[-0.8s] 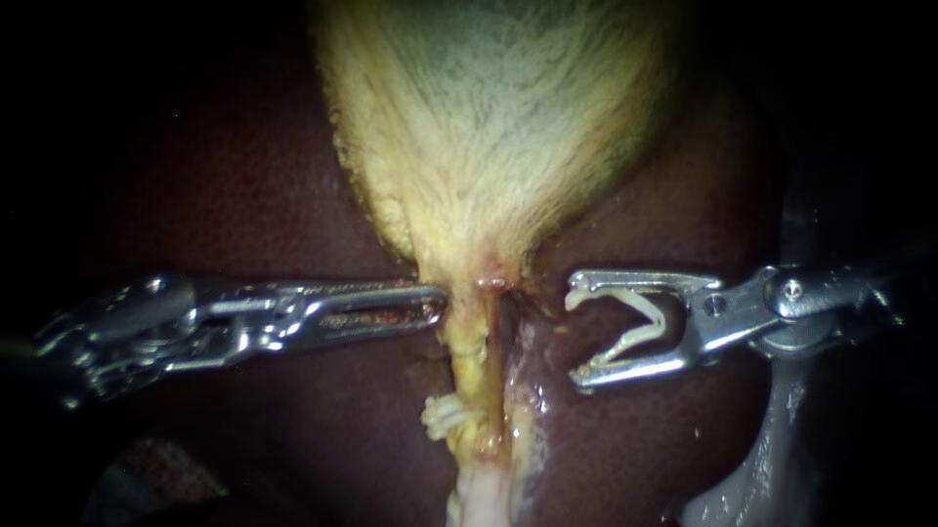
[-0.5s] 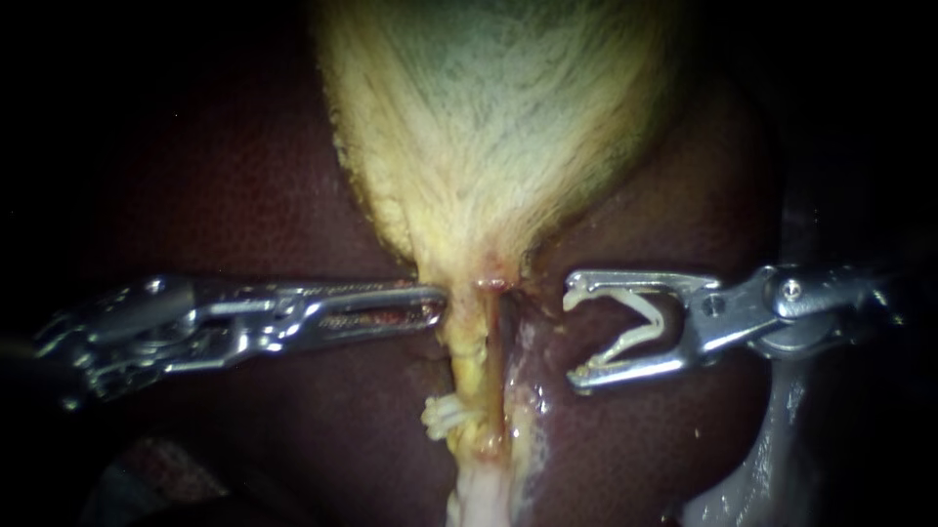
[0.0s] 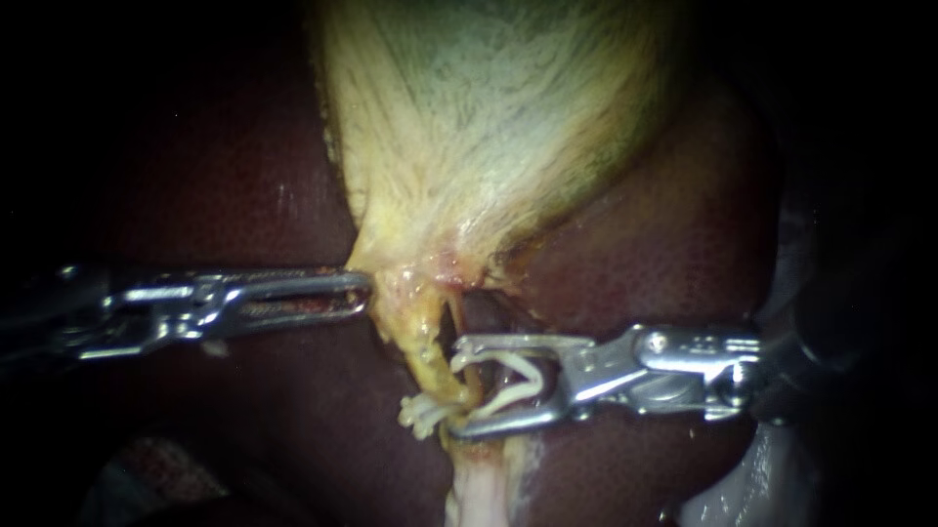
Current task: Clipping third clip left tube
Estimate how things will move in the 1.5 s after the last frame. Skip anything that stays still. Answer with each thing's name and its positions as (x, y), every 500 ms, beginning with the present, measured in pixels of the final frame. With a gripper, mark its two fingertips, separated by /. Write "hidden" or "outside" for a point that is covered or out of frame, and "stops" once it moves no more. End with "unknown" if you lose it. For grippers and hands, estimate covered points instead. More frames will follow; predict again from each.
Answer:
white surgical clip: (498, 385) (472, 391) (445, 398) (424, 403)
left gripper: (369, 283)/(368, 296) (378, 288)/(376, 301) (386, 293)/(385, 307) (393, 297)/(391, 312)
right gripper: (459, 344)/(448, 432) (433, 353)/(425, 438) (406, 363)/(401, 443) (385, 370)/(383, 448)

